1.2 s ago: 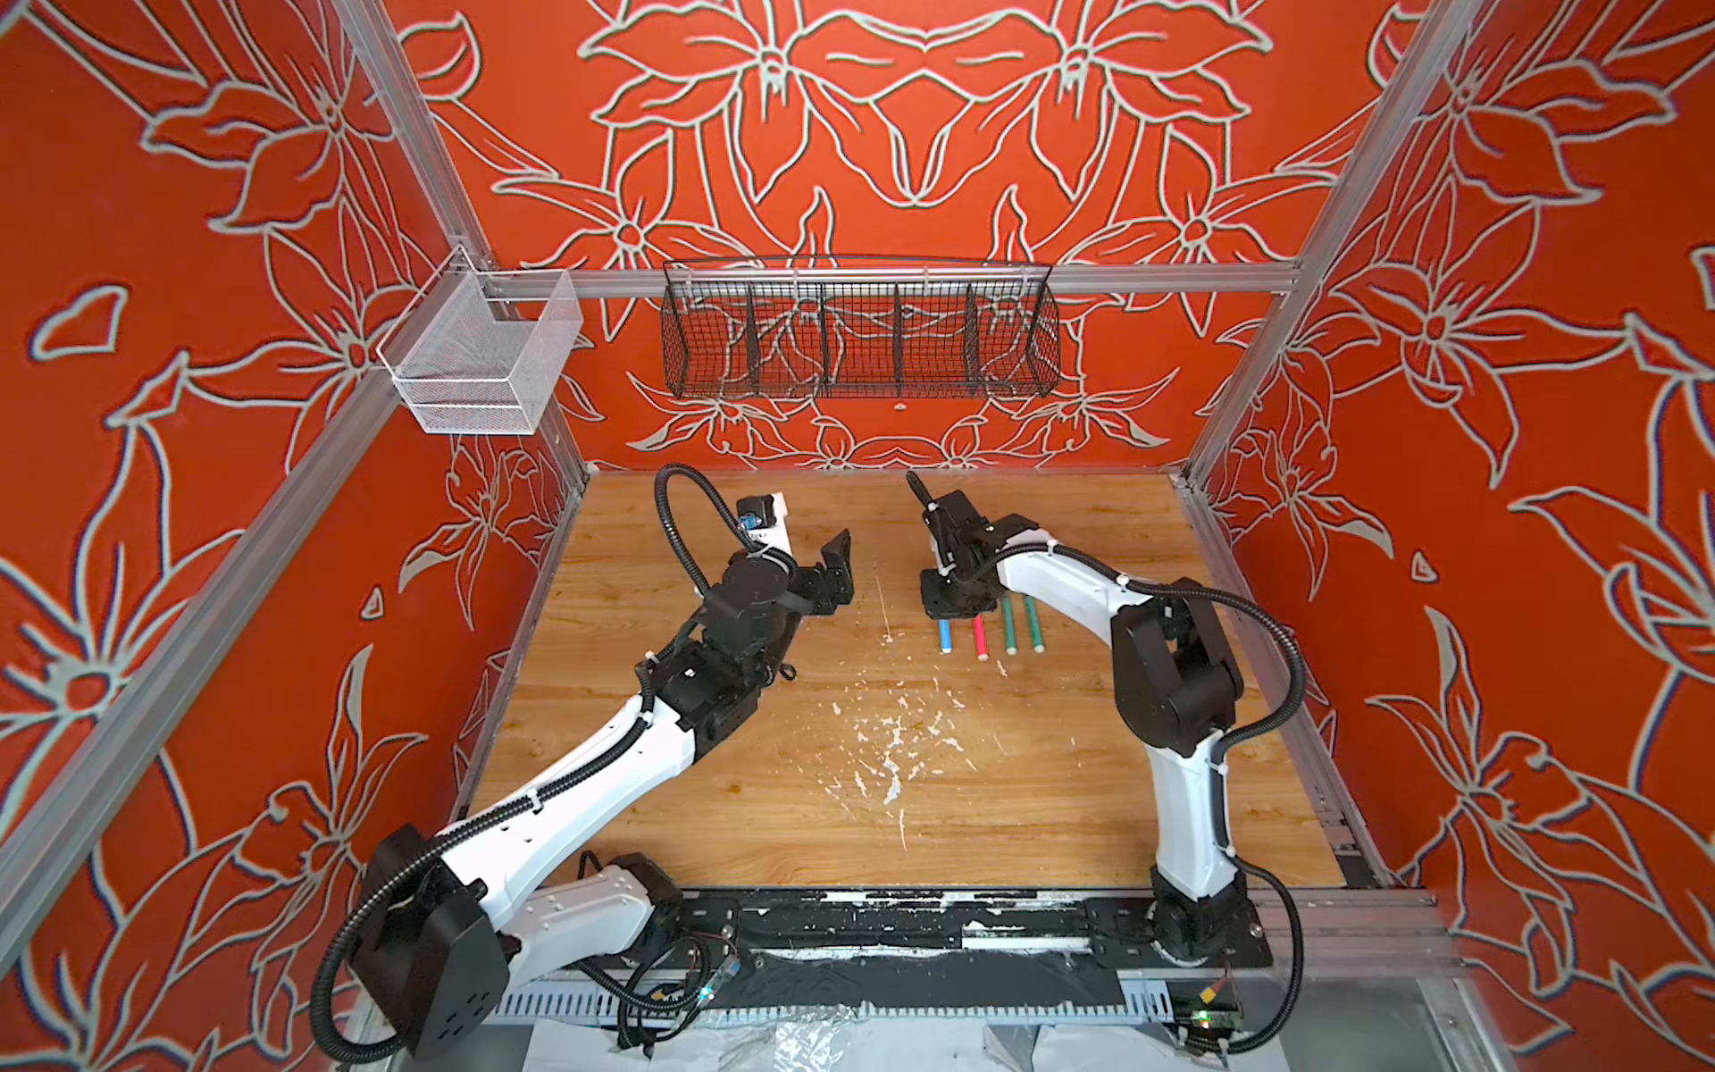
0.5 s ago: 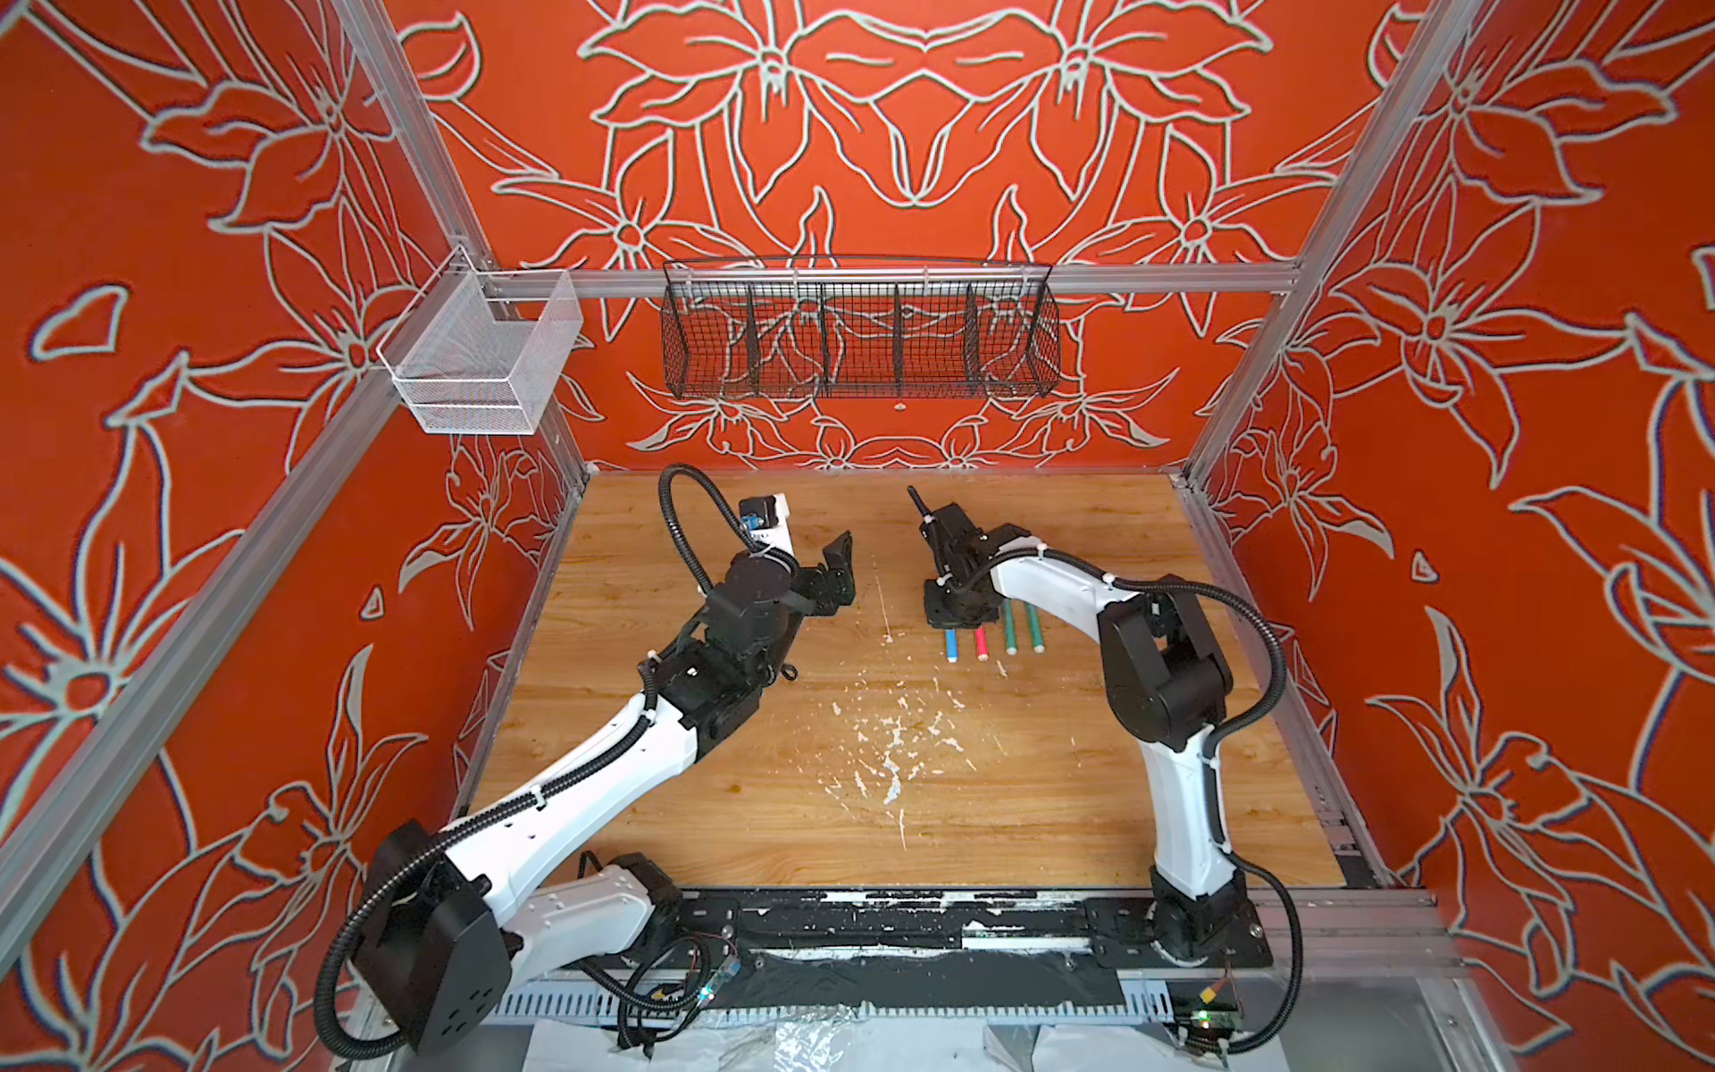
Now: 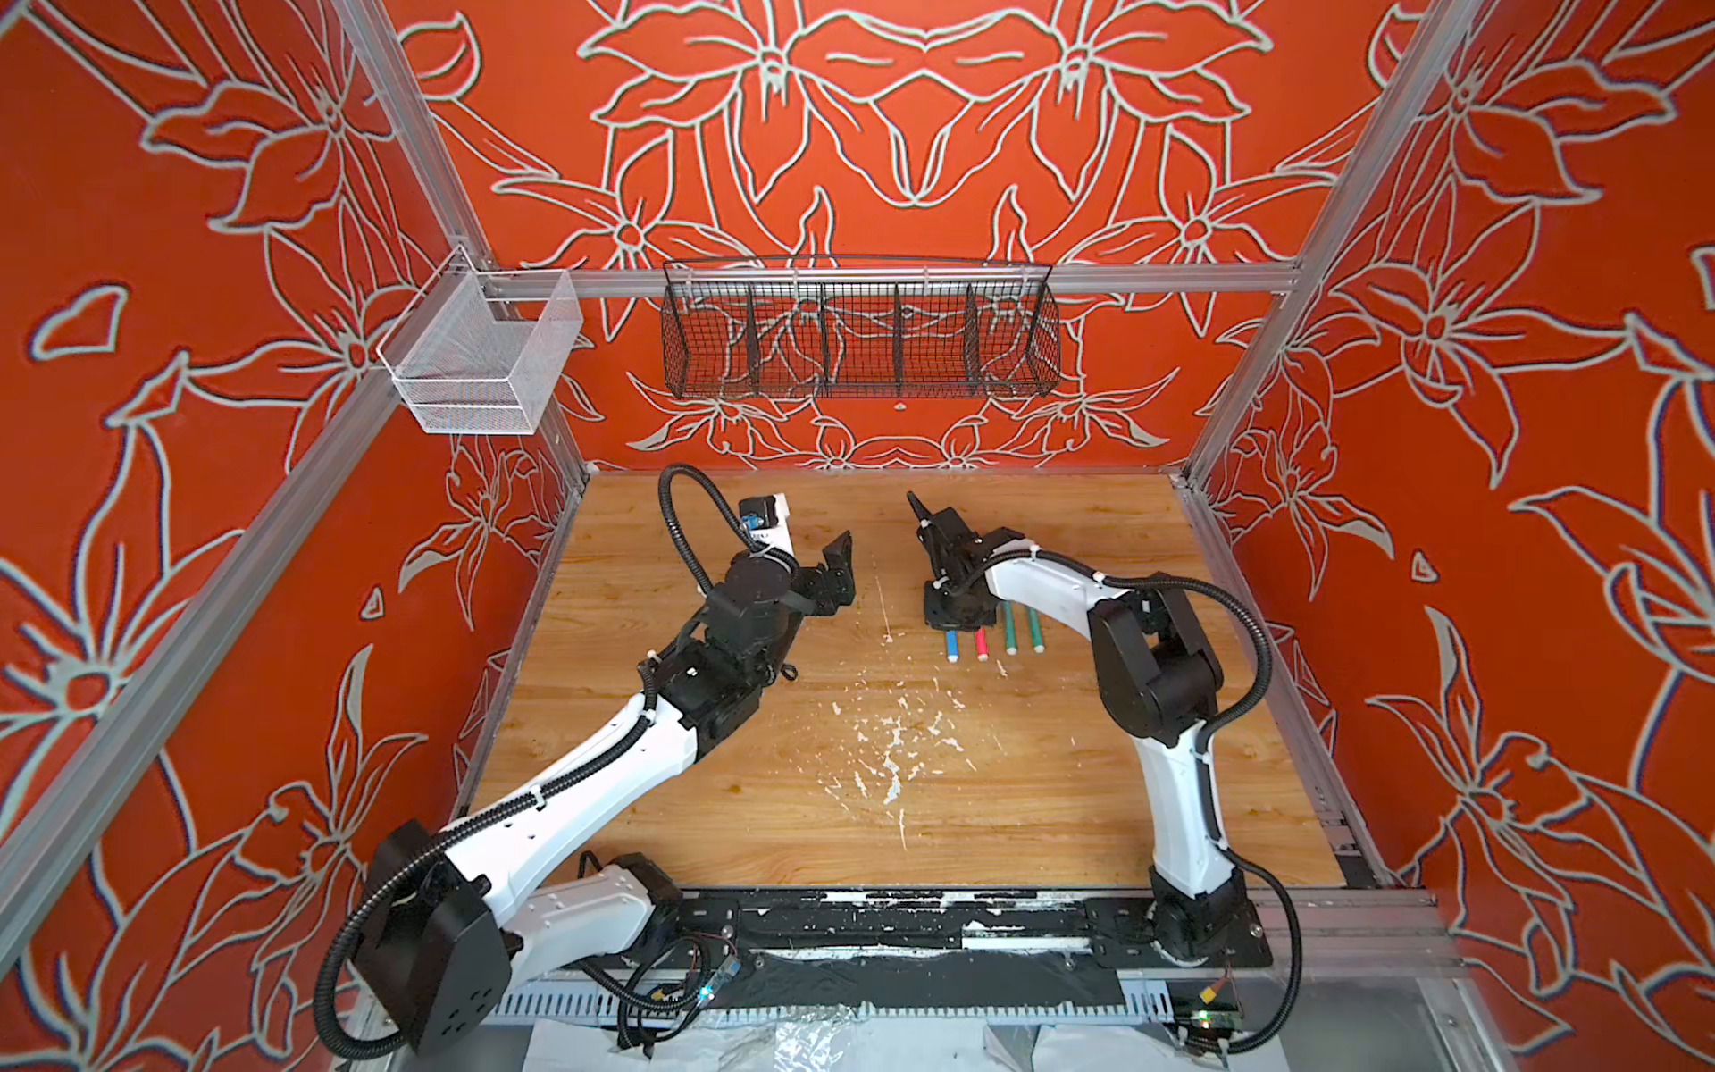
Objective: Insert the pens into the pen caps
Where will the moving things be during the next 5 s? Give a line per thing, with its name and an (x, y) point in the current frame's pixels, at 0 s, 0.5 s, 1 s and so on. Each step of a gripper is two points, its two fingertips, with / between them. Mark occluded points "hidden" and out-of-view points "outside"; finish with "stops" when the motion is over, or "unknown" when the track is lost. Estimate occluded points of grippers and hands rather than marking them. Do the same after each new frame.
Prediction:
robot's left gripper: (785, 538)/(846, 535) (783, 537)/(845, 534) (787, 540)/(849, 537) (809, 531)/(878, 545) (773, 549)/(846, 564) (698, 622)/(769, 634) (660, 641)/(727, 641) stops
robot's right gripper: (941, 620)/(952, 620) (939, 613)/(956, 614) (942, 576)/(966, 577) (956, 570)/(984, 568) (967, 584)/(1027, 574) (961, 587)/(1019, 571) (971, 593)/(1031, 575) (978, 587)/(1039, 570) (997, 593)/(1061, 578) (1053, 620)/(1116, 605) (1079, 642)/(1145, 641)

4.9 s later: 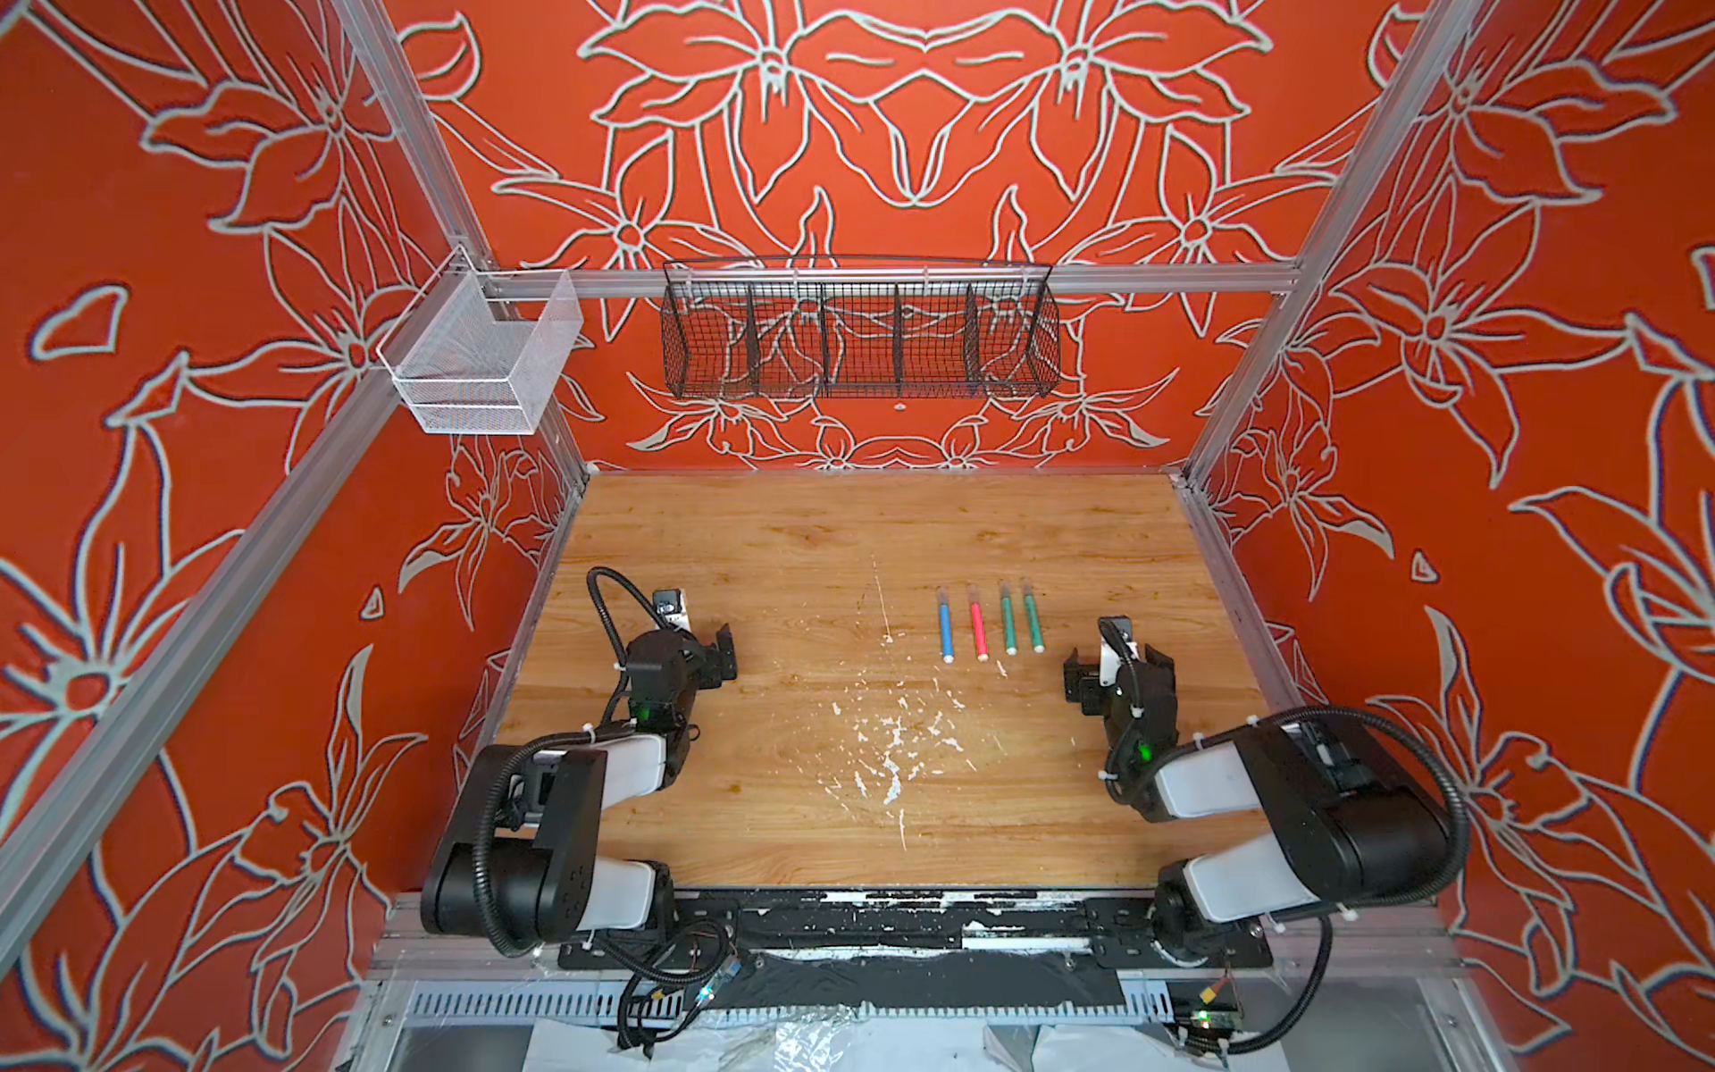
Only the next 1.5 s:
robot's right gripper: (1076, 649)/(1141, 646) (1095, 616)/(1161, 622) stops

